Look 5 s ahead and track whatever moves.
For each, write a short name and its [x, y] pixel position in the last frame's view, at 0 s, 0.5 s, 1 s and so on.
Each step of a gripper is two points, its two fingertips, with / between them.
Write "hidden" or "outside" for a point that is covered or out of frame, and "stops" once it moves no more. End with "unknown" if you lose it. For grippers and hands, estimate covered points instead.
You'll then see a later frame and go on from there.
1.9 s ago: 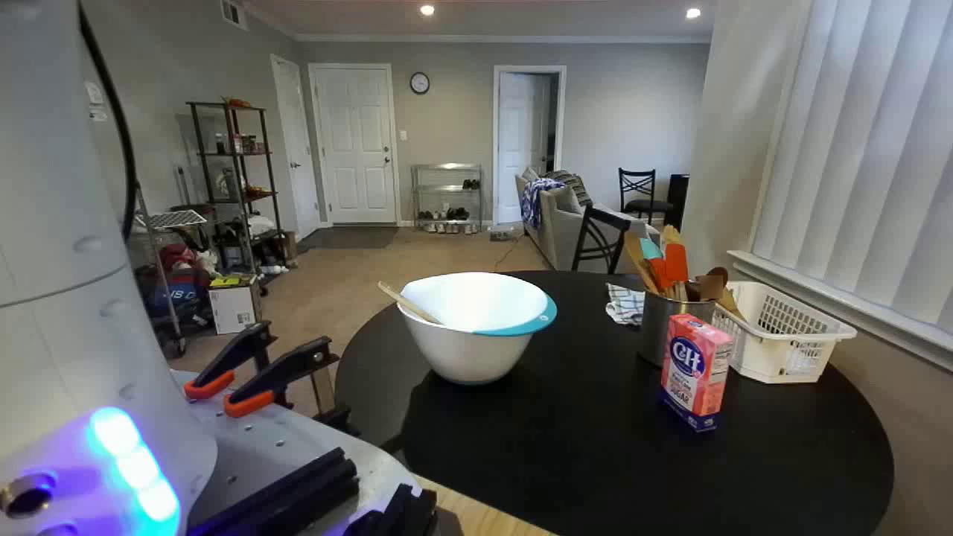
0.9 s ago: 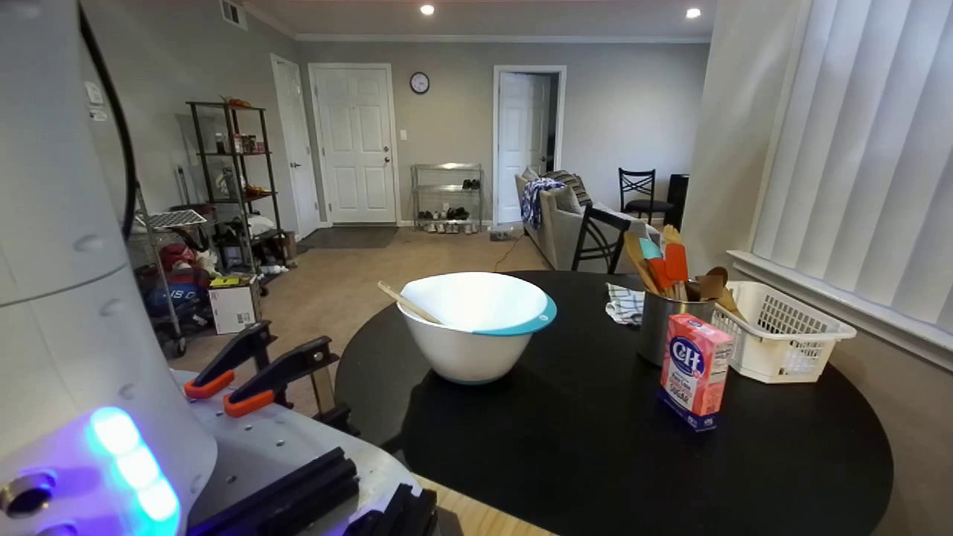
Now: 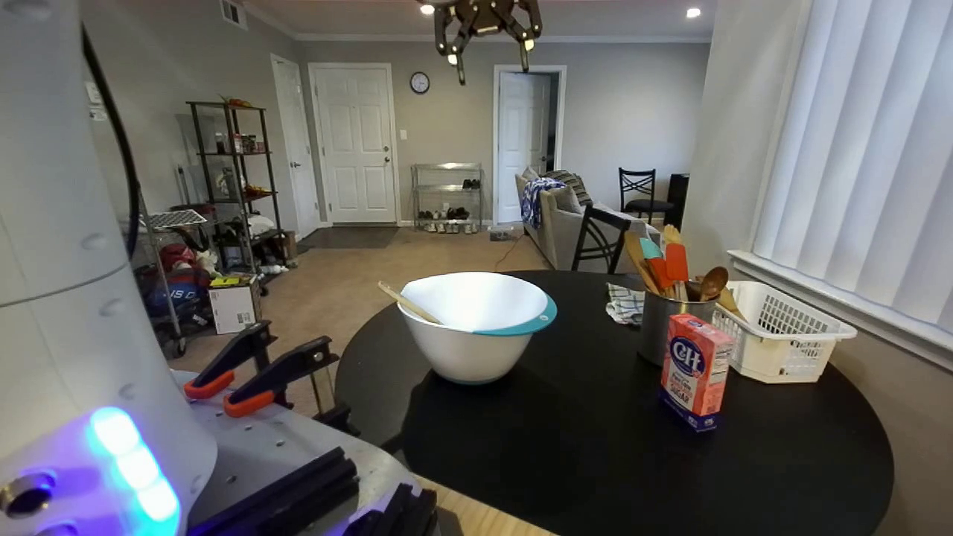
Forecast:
gripper: [525, 73]/[468, 85] [534, 89]/[479, 103] [526, 97]/[472, 111] [501, 162]/[456, 175] [523, 202]/[484, 222] [523, 205]/[485, 225] [518, 207]/[481, 228] [515, 202]/[483, 229] [515, 199]/[485, 231] [515, 198]/[485, 230] [482, 185]/[452, 215]

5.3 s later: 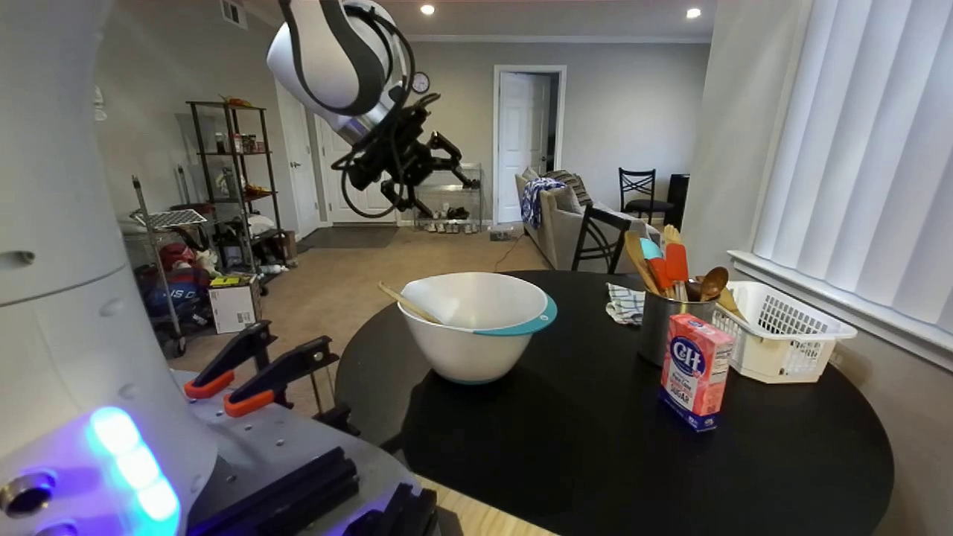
gripper: [466, 184]/[433, 213] [428, 204]/[392, 231] [405, 209]/[368, 237] [407, 211]/[370, 239] [377, 253]/[337, 280] [379, 264]/[339, 287] [405, 283]/[367, 308] [404, 270]/[370, 298] [402, 270]/[369, 298] [398, 280]/[366, 307] [399, 276]/[371, 306]

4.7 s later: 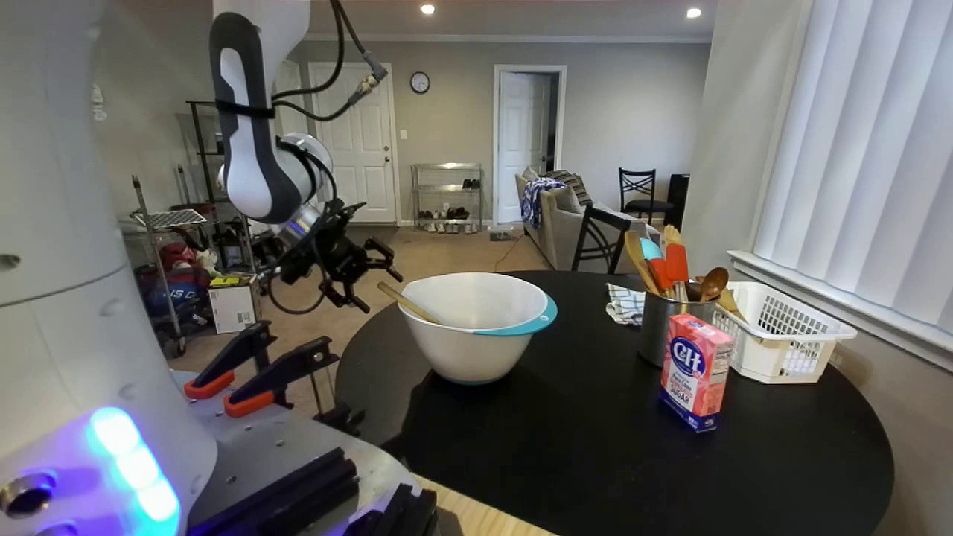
wooden spoon: [430, 319] [430, 319] [430, 319] [430, 319] [431, 318] [432, 314] [433, 309] [434, 301] [435, 290] [436, 279] [441, 282]
gripper: [400, 281]/[370, 309] [398, 274]/[371, 304] [394, 266]/[369, 299] [396, 266]/[372, 299] [403, 274]/[385, 299] [400, 284]/[393, 293] [396, 286]/[393, 290] [402, 256]/[398, 260] [408, 216]/[404, 219] [410, 221]/[407, 223] [427, 233]/[423, 234]

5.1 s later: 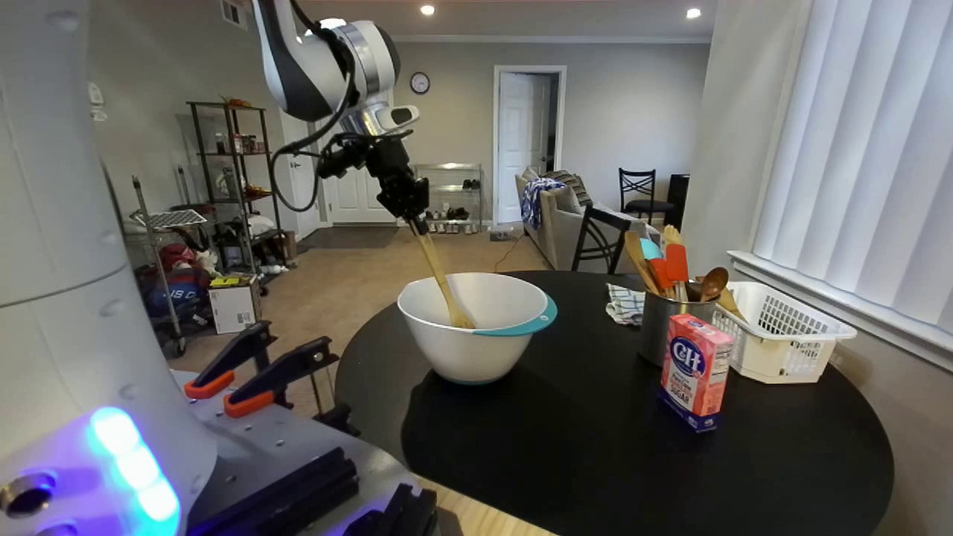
wooden spoon: [442, 283] [442, 283] [454, 275] [451, 283] [460, 285] [471, 288] [463, 290] [441, 278] [453, 274] [475, 277] [476, 282]
gripper: [425, 233]/[421, 234] [425, 233]/[421, 234] [434, 218]/[431, 219] [440, 235]/[437, 235] [455, 236]/[454, 235] [470, 240]/[469, 239] [463, 244]/[463, 244] [441, 228]/[441, 228] [447, 218]/[446, 218] [463, 223]/[462, 223] [467, 229]/[466, 229]

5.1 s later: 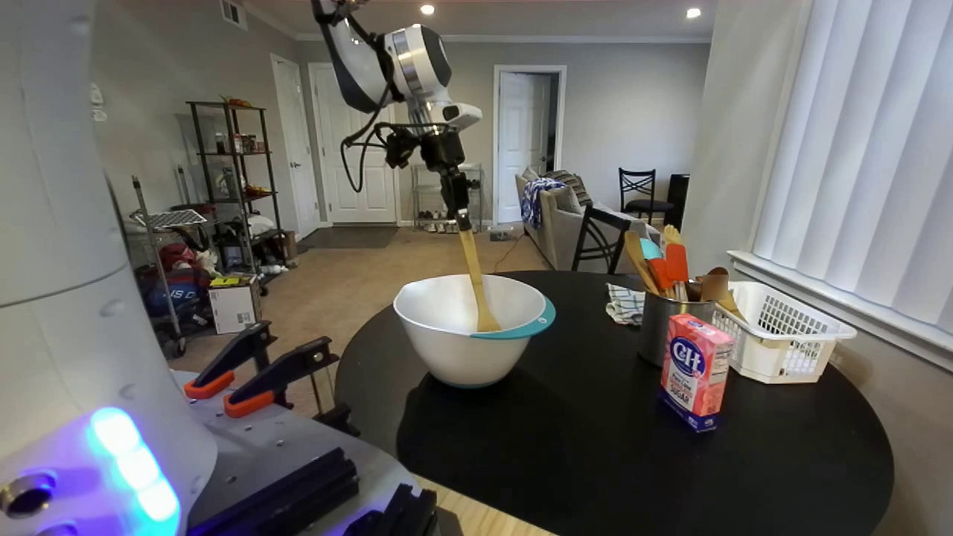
wooden spoon: [476, 283] [465, 291] [453, 293] [446, 287] [450, 283] [462, 282] [474, 287] [464, 292] [448, 292] [438, 287] [446, 283]
gripper: [467, 230]/[466, 231] [457, 238]/[456, 239] [444, 243]/[443, 244] [440, 235]/[439, 235] [446, 234]/[445, 234] [458, 233]/[457, 233] [465, 238]/[464, 238] [457, 245]/[457, 245] [442, 241]/[440, 241] [437, 235]/[436, 234] [447, 233]/[446, 232]

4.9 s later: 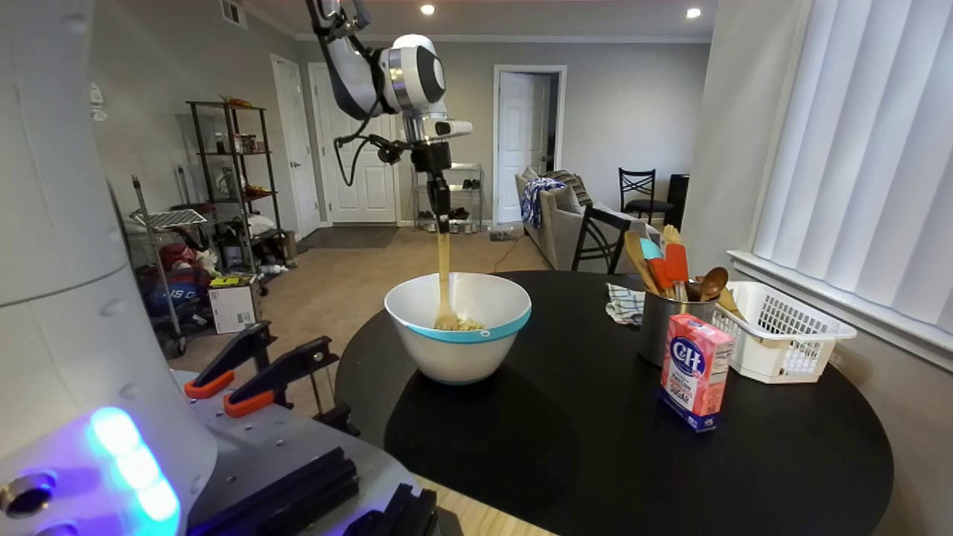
wooden spoon: [444, 283] [464, 284] [456, 290] [438, 289] [436, 286] [452, 282] [467, 281] [462, 284] [440, 286] [433, 285] [445, 283]

